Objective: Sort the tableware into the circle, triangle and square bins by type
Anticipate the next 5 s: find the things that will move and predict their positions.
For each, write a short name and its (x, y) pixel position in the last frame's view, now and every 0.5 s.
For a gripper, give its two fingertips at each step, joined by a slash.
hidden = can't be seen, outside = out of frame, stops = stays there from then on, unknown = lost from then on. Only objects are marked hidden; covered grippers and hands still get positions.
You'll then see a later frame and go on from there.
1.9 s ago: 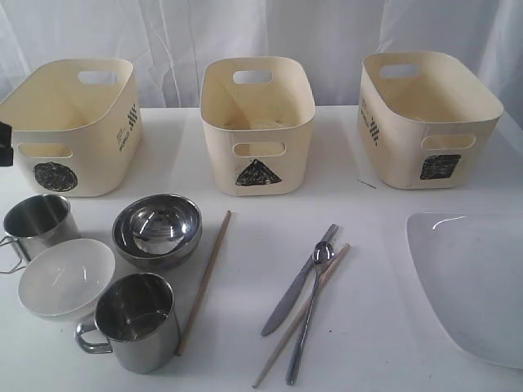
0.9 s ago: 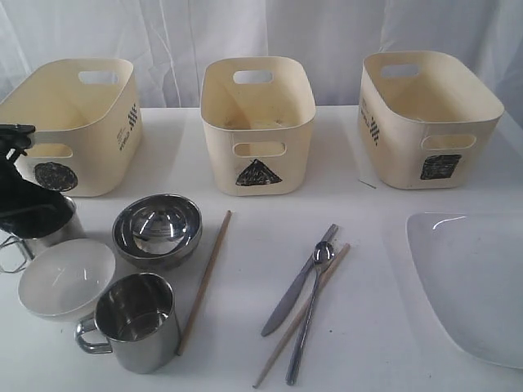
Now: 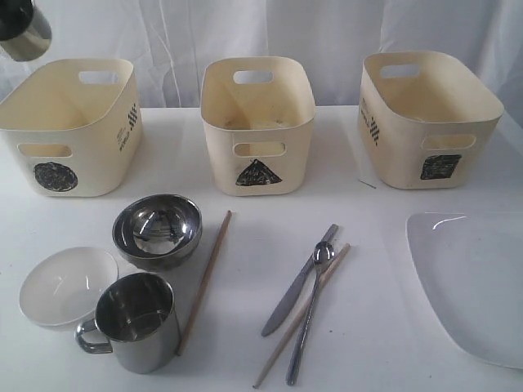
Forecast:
small steel mug: (21, 29) (50, 79) (71, 123) stops
white bowl: (69, 288) (69, 288) (69, 288) (69, 288) (69, 288) (62, 272) (55, 251) (51, 144) (64, 96) (64, 103) (64, 103)
robot's left gripper: outside (47, 19)/(68, 19) outside outside/(27, 134) outside/(42, 215) (26, 246)/(70, 241) (31, 203)/(40, 203) outside (37, 42)/(55, 40) outside (27, 68)/(58, 64)

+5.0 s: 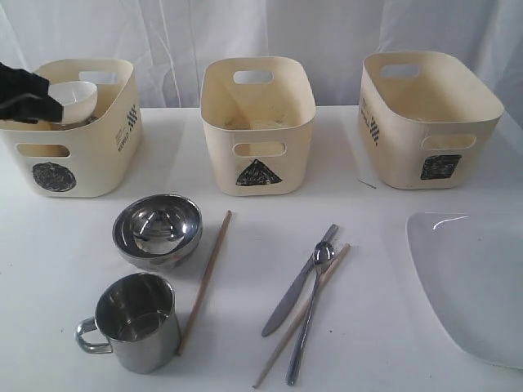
steel bowl: (157, 232) (157, 232) (157, 232) (143, 214) (78, 91) (55, 41) (61, 69) (63, 83) stops
robot's left gripper: (27, 68)/(58, 64) (94, 143)/(135, 144) (116, 193)/(154, 193) (123, 167)/(139, 168) outside outside (32, 22)/(45, 21) (22, 13)/(51, 11) (76, 57)/(93, 57) (58, 117)/(78, 115) (100, 160)/(129, 165)

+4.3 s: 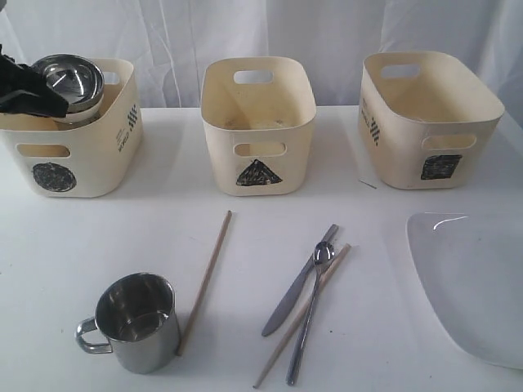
large steel mug: (136, 323) (136, 323) (136, 323) (136, 323) (136, 323) (134, 323) (104, 205) (76, 133) (64, 142) (52, 151) (51, 157)
robot's left gripper: (40, 63)/(61, 62) (104, 157)/(124, 159) (108, 185)/(142, 192) (100, 208)/(129, 226) (102, 215)/(133, 236) (125, 228)/(154, 251) (133, 175)/(139, 179) outside (34, 17)/(41, 19) (48, 32)/(66, 35) outside

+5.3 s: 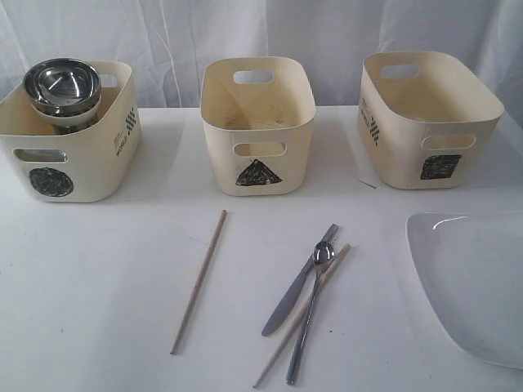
robot's right gripper: outside outside outside outside outside outside outside outside (478, 193)/(492, 197) (303, 215)/(321, 213) (186, 235)/(223, 228)

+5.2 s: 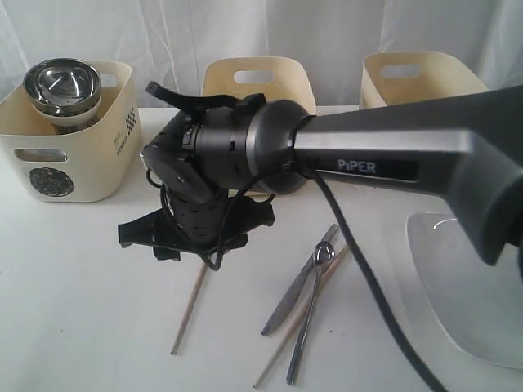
wooden chopstick: (199, 282) (199, 282) (200, 281) (210, 259) (233, 155) (285, 56) (278, 75) hidden hidden hidden hidden
robot's right gripper: (178, 251)/(223, 244) (182, 256)/(220, 257) (189, 275)/(212, 276) (201, 272)/(205, 271) (229, 147)/(234, 147) (287, 40)/(291, 42) (277, 52)/(290, 59) (310, 79)/(329, 82) (340, 286)/(382, 289) (303, 325)/(340, 325) (292, 339)/(329, 337)

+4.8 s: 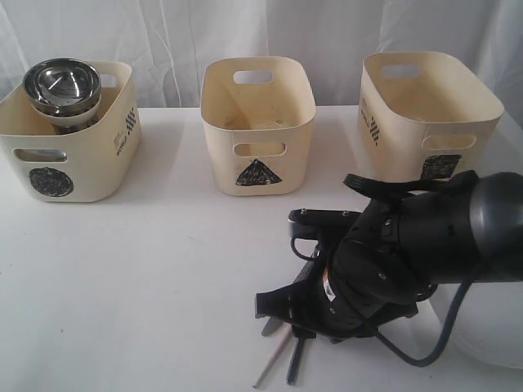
long steel spoon: (311, 309) (311, 311) (308, 305) (316, 313) (315, 281) (299, 190) (283, 99) (273, 86) (267, 123) (263, 146) (263, 146)
steel table knife: (299, 281) (298, 280) (295, 278) (272, 271) (257, 267) stops
robot's right gripper: (298, 328)/(335, 327) (291, 341)/(327, 337) (285, 330)/(319, 329) (304, 328)/(310, 329) (304, 296)/(310, 296) (307, 109)/(312, 111) (278, 61)/(283, 63) (277, 86)/(291, 89) (313, 186)/(326, 174) (331, 286)/(332, 247) (319, 330)/(303, 292)

